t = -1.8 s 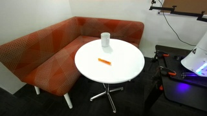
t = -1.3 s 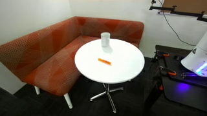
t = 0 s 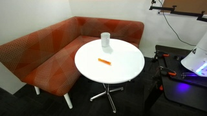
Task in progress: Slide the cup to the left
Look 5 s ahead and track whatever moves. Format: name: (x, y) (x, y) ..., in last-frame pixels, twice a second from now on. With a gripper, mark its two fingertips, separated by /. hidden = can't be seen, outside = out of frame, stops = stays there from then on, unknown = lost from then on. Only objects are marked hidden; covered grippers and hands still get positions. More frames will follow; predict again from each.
gripper: outside (116, 6)/(112, 8) (111, 15)/(105, 16) (111, 15)/(105, 17) (107, 21)/(101, 22) (103, 26)/(97, 27) (104, 29)/(97, 31) (107, 31)/(100, 32) (107, 34)/(100, 36) (105, 36)/(98, 38) (103, 38)/(98, 39)

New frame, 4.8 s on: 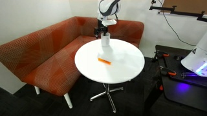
white mug: (105, 40) (105, 40) (103, 40) (102, 41) (101, 42) (99, 44) (97, 46) (95, 47) (94, 48) (93, 49) (91, 49)
gripper: (104, 37)/(98, 38) (102, 39)/(99, 40) (100, 40)/(99, 40) (99, 41)/(99, 41) (98, 43)/(97, 43) (96, 45)/(95, 45) (94, 47)/(93, 48) (93, 48)/(92, 48) (91, 49)/(90, 50) (89, 49)/(88, 50) (87, 44)/(82, 48)

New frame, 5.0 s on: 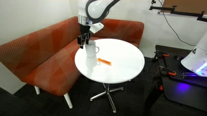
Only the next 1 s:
gripper: (87, 44)/(82, 48) (90, 40)/(83, 44) (92, 34)/(85, 38)

